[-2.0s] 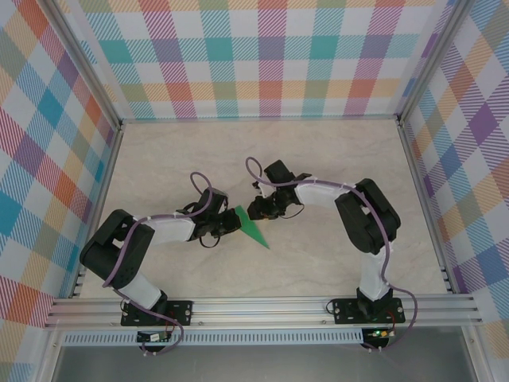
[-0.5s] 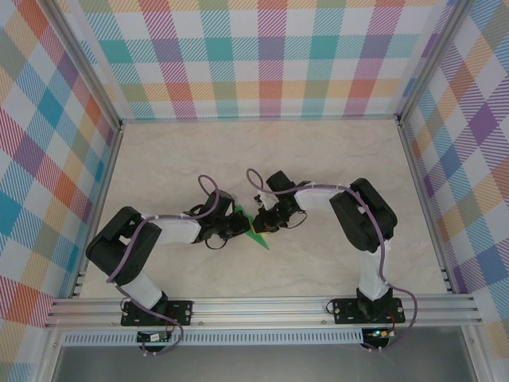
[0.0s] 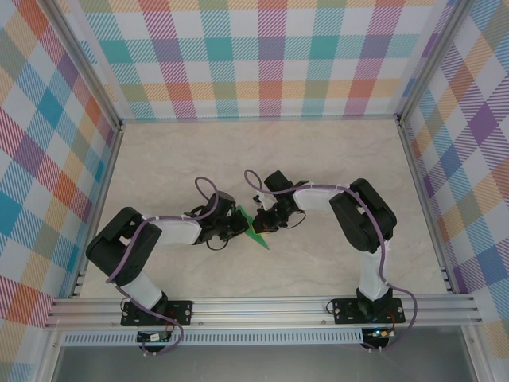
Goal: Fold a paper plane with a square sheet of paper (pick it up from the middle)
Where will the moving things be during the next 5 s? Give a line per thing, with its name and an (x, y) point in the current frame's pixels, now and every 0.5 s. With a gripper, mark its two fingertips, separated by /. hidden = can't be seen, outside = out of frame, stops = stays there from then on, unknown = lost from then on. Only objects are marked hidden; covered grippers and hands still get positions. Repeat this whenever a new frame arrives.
robot's left gripper: (245, 226)/(246, 226) (226, 221)/(227, 221) (240, 215)/(241, 215) (241, 218)/(242, 218) (234, 217)/(234, 217) (216, 214)/(217, 213) (227, 210)/(228, 210) (236, 219)/(236, 219) (217, 213)/(218, 212) (205, 210)/(217, 204) (223, 221)/(246, 212)
robot's right gripper: (255, 234)/(256, 234) (257, 235)/(258, 235) (257, 235)/(258, 235) (257, 235)/(258, 235) (257, 235)/(258, 235) (257, 236)/(258, 236) (257, 236)/(258, 236) (257, 236)/(258, 236) (255, 234)/(257, 234) (254, 209)/(268, 209) (279, 209)/(302, 213)

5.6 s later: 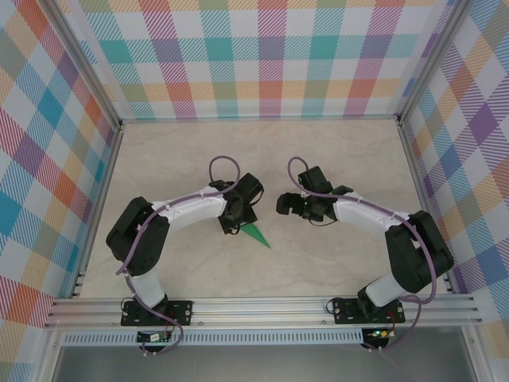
green folded paper plane: (243, 221) (243, 222) (251, 216) (265, 211) (264, 218) (259, 220) (256, 220) (255, 220) (256, 220) (257, 217) (258, 215)
robot's left gripper: (233, 227)/(248, 220) (237, 227)/(243, 224) (241, 224)/(241, 224) (256, 201)/(256, 201) (254, 217)/(254, 217) (247, 224)/(247, 224) (247, 223)/(247, 223) (244, 225)/(244, 225) (245, 224)/(245, 224) stops
robot's right gripper: (281, 208)/(304, 212) (281, 208)/(303, 212) (282, 210)/(305, 214) (285, 195)/(306, 200) (272, 211)/(281, 213) (258, 218)/(266, 218) (256, 221)/(266, 221) (255, 225)/(266, 225) (252, 235)/(264, 234) (258, 234)/(265, 233) (261, 231)/(263, 231)

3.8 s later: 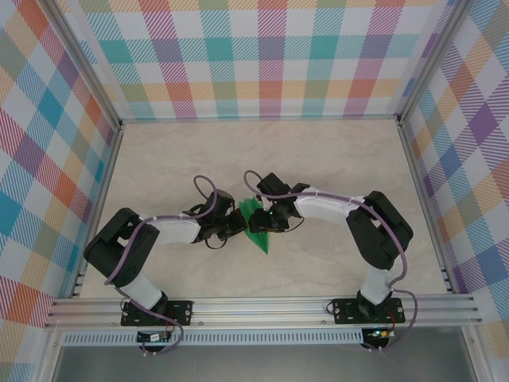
green folded paper plane: (255, 220) (256, 218) (258, 216) (258, 210) (258, 190) (258, 178) stops
robot's left gripper: (244, 225)/(244, 225) (247, 221)/(247, 221) (247, 221)/(247, 221) (222, 212)/(238, 203) (189, 216)/(215, 204) (188, 217)/(214, 206) (170, 190)/(198, 177) (139, 193)/(168, 183) (143, 201)/(172, 193) (159, 192)/(186, 188) (160, 191)/(187, 187)
robot's right gripper: (252, 231)/(264, 231) (255, 235)/(265, 234) (259, 233)/(265, 233) (262, 217)/(263, 217) (261, 187)/(263, 187) (261, 190)/(265, 189) (257, 162)/(278, 162) (336, 175)/(366, 181) (350, 194)/(379, 199) (339, 185)/(366, 186) (337, 185)/(364, 186)

